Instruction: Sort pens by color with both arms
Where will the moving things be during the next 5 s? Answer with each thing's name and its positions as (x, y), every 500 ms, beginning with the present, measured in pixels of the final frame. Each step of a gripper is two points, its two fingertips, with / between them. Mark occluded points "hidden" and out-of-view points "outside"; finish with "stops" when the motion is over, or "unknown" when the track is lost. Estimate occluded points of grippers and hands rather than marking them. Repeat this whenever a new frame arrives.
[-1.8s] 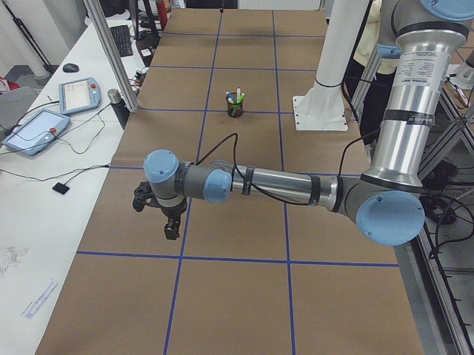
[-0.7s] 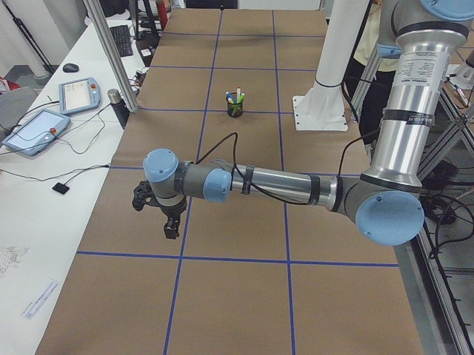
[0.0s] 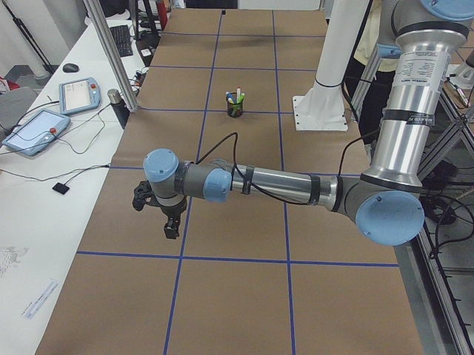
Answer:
robot's right gripper: (225, 16)/(225, 11) (222, 26)/(221, 20) (217, 42)/(216, 35) (219, 61)/(219, 53) (223, 74)/(224, 66) (224, 84)/(227, 76) (227, 93)/(229, 84) (226, 101)/(229, 91) (226, 101)/(228, 93) stops

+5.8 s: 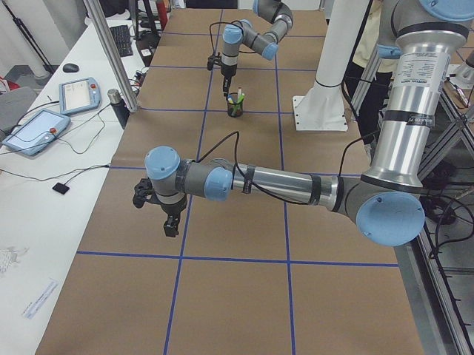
blue marker: (233, 104) (230, 93) (225, 81) (222, 80) (223, 87) (224, 93) (223, 97) (222, 101) stops
robot's left gripper: (175, 233)/(183, 209) (175, 233)/(183, 209) (175, 233)/(183, 209) (176, 234)/(183, 210) (176, 234)/(184, 210) (177, 235)/(184, 211) (177, 236)/(184, 212) (176, 235)/(183, 211) (164, 217)/(171, 194) (167, 169)/(170, 151) (183, 133)/(181, 118)
robot's right gripper: (226, 98)/(227, 96) (223, 88)/(224, 86) (215, 72)/(216, 70) (211, 74)/(212, 72) (213, 84)/(213, 82) (216, 90)/(216, 88) (216, 91)/(216, 88) (214, 93)/(216, 84) (211, 82)/(213, 72) (212, 59)/(213, 50) (218, 39)/(217, 31)

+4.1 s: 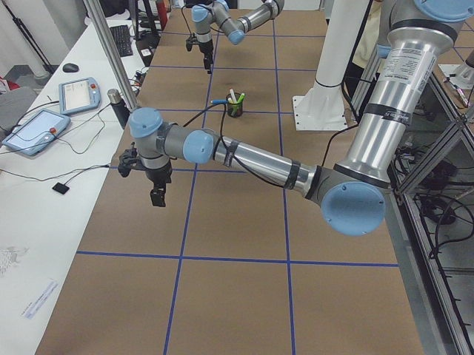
robot's left gripper: (163, 206)/(169, 184) (171, 156)/(173, 139) (187, 127)/(185, 112) (208, 105)/(202, 94) (221, 94)/(213, 85) (227, 92)/(219, 84) (229, 93)/(223, 86) (230, 95)/(226, 89) (232, 95)/(228, 90) stops
robot's right gripper: (211, 75)/(213, 66) (214, 53)/(213, 45) (220, 35)/(218, 27) (226, 23)/(222, 15) (230, 19)/(226, 12) (234, 17)/(229, 10) stops

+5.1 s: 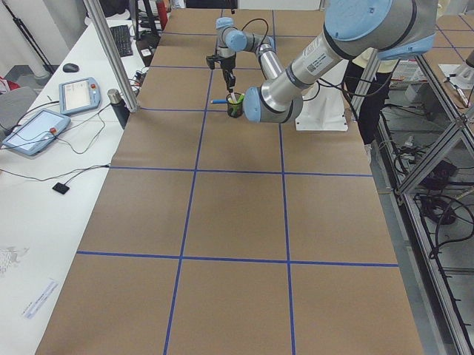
white marker with red cap: (236, 102) (236, 101) (235, 99) (232, 93) (229, 87) (222, 81) (212, 77) (194, 81) (195, 86) (199, 91) (201, 96)
robot's left gripper: (231, 94)/(229, 91) (231, 93)/(230, 91) (232, 91)/(231, 90) (232, 85)/(231, 84) (224, 77)/(223, 75) (217, 69)/(216, 67) (208, 68)/(208, 66) (192, 71)/(192, 69) (184, 80)/(183, 78) (199, 85)/(198, 82) (207, 90)/(207, 87)

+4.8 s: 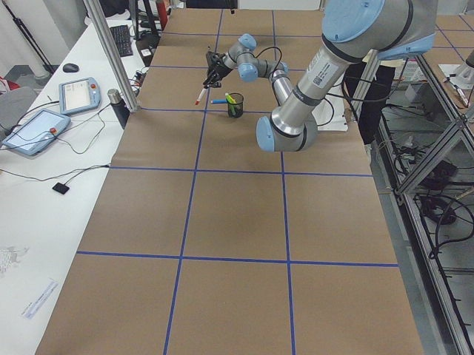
white marker with red cap: (201, 95) (201, 97) (201, 99) (202, 102) (206, 104) (209, 106) (209, 106) hidden hidden hidden (209, 106)
robot's left gripper: (205, 89)/(204, 86) (208, 92)/(207, 89) (205, 93)/(204, 90) (205, 94)/(204, 90) (208, 92)/(205, 80) (215, 92)/(215, 79) (217, 110)/(218, 98) (205, 123)/(210, 112) (188, 147)/(197, 133) (173, 175)/(185, 159) (165, 195)/(179, 176)
robot's right gripper: (234, 15)/(229, 8) (234, 15)/(229, 8) (234, 15)/(229, 8) (234, 15)/(229, 8) (233, 15)/(229, 8) (225, 13)/(222, 7) (216, 16)/(214, 10) (213, 29)/(213, 22) (217, 47)/(217, 39) (222, 65)/(224, 56) (227, 76)/(229, 66)

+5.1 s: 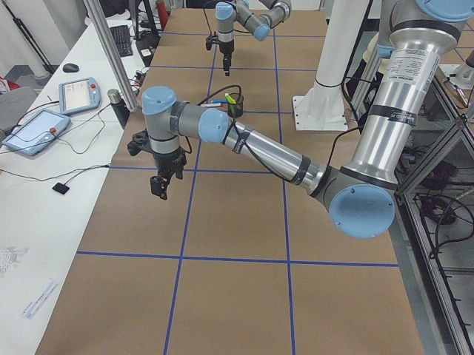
robot's left gripper: (164, 199)/(179, 180) (162, 218)/(178, 199) (159, 230)/(175, 209) (156, 233)/(173, 212) stops
robot's right gripper: (228, 78)/(230, 68) (234, 85)/(235, 76) (232, 92)/(235, 82) (231, 95)/(234, 84) (230, 96)/(233, 85) (229, 97)/(231, 86) (228, 97)/(231, 86) (229, 99)/(231, 88) (226, 104)/(228, 92) stops

